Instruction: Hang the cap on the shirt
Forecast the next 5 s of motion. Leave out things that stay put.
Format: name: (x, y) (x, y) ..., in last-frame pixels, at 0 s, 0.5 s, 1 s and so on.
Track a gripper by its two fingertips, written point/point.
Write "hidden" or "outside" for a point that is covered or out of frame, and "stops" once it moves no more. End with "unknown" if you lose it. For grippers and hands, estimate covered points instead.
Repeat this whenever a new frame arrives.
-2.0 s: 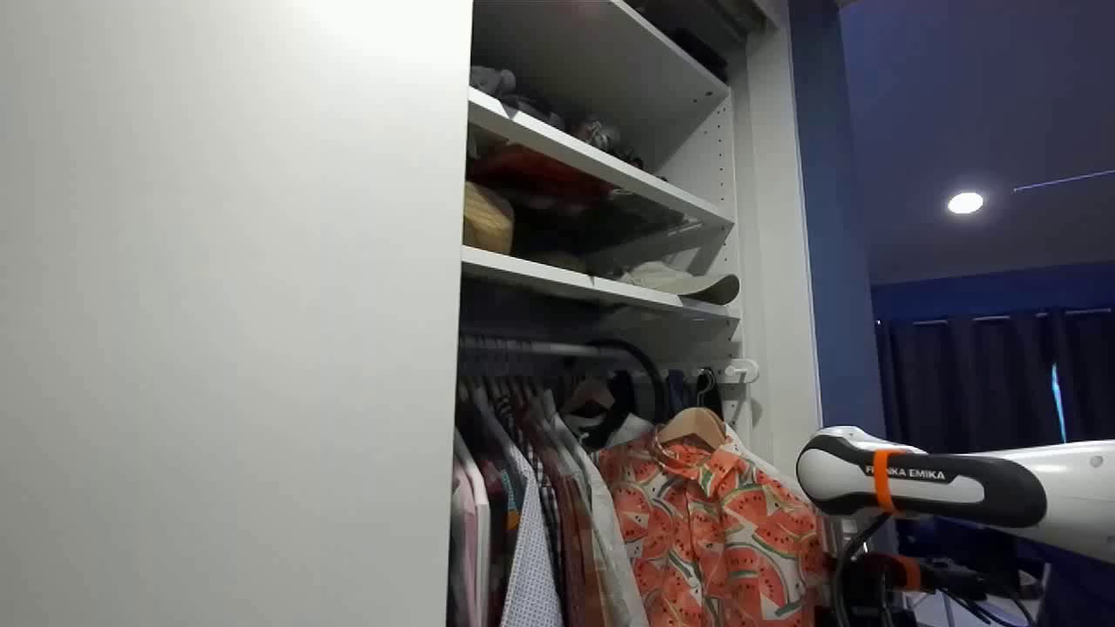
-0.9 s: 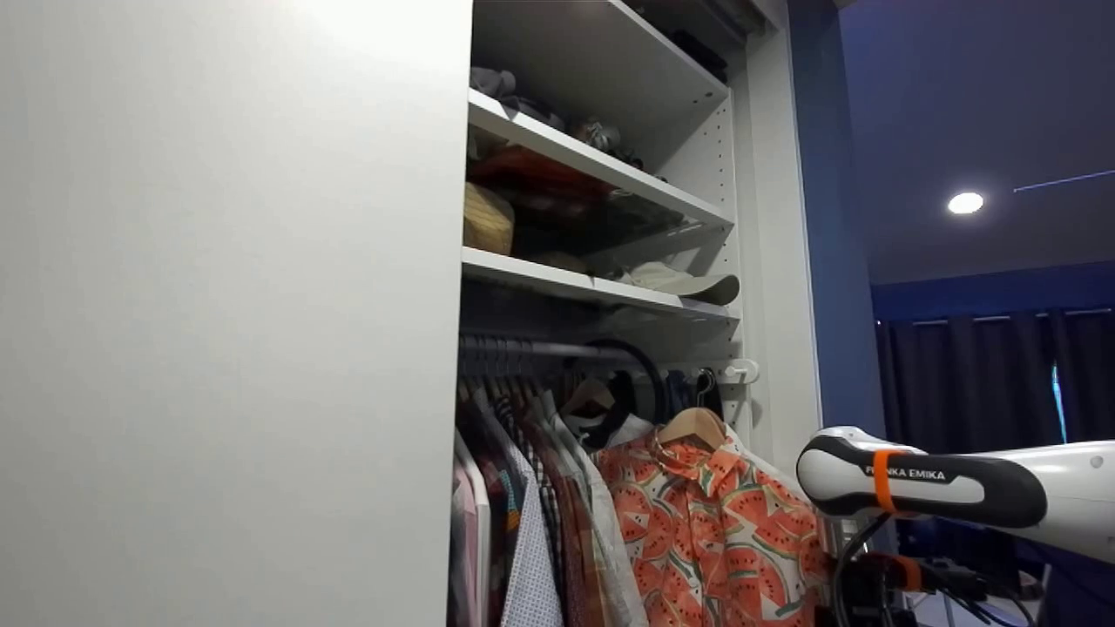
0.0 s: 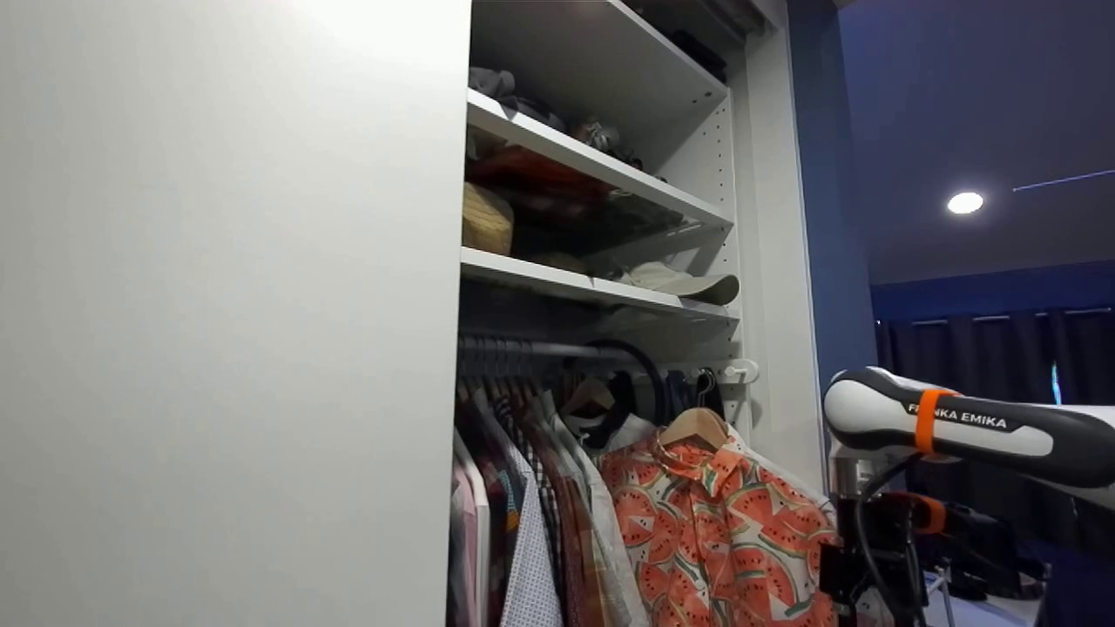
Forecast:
gripper: outside (907, 625)/(856, 625) (873, 565)/(813, 534) (858, 549)/(799, 512) (798, 483)/(749, 429) (767, 455)/(728, 399) (739, 392)/(723, 337) (735, 372)/(726, 318) (719, 325)/(729, 273) (718, 300)/(738, 254) (711, 279)/(731, 247)

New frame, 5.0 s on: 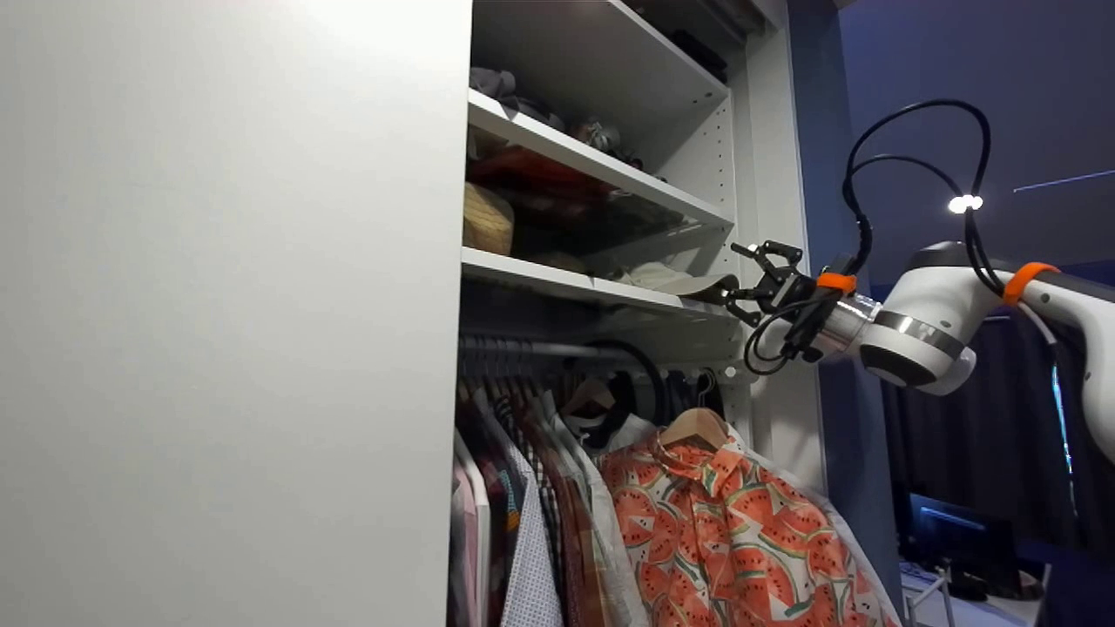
beige baseball cap: (671, 284) (667, 281) (671, 268) (699, 266) (727, 264) (758, 270) (794, 291) (804, 310) (802, 327) (797, 343) (792, 358)
gripper: (711, 279)/(731, 247) (712, 283)/(716, 273) (732, 280)/(733, 278) (752, 274)/(753, 272) (800, 279)/(801, 277) (850, 269)/(851, 266) (886, 290)/(887, 287) (892, 318)/(893, 315) (888, 328)/(889, 325) (863, 343)/(863, 340) (863, 362)/(863, 360)

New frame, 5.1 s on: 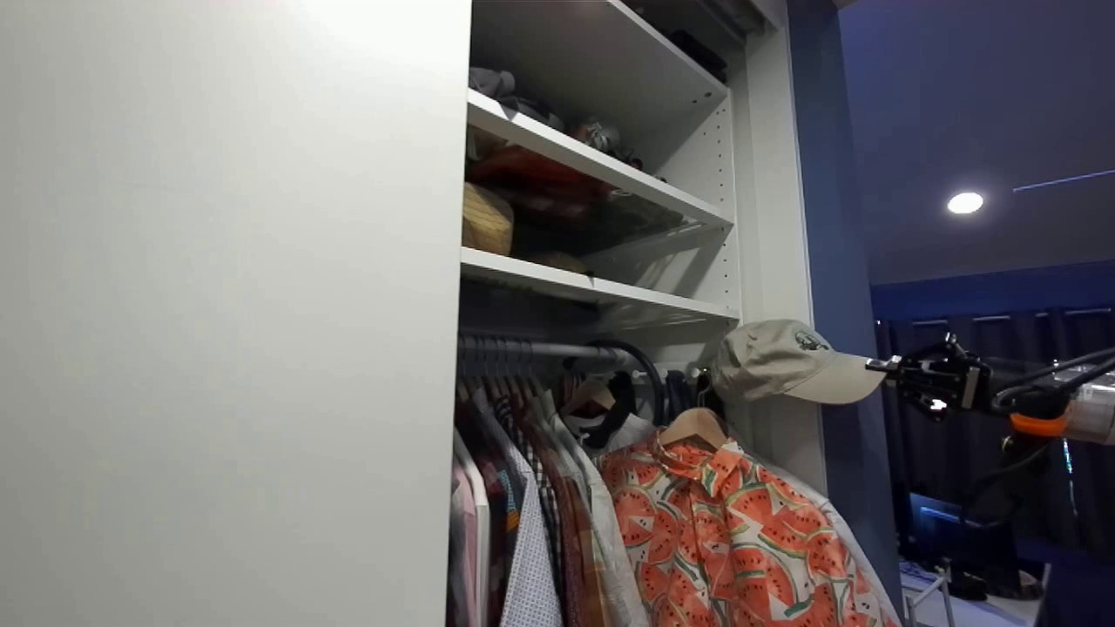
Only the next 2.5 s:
beige baseball cap: (791, 362) (784, 394) (778, 426) (773, 448) stops
gripper: (865, 370)/(865, 367) (887, 385)/(887, 382) (904, 405)/(901, 392) (920, 424)/(910, 380) (923, 409)/(904, 347) (938, 390)/(908, 335)

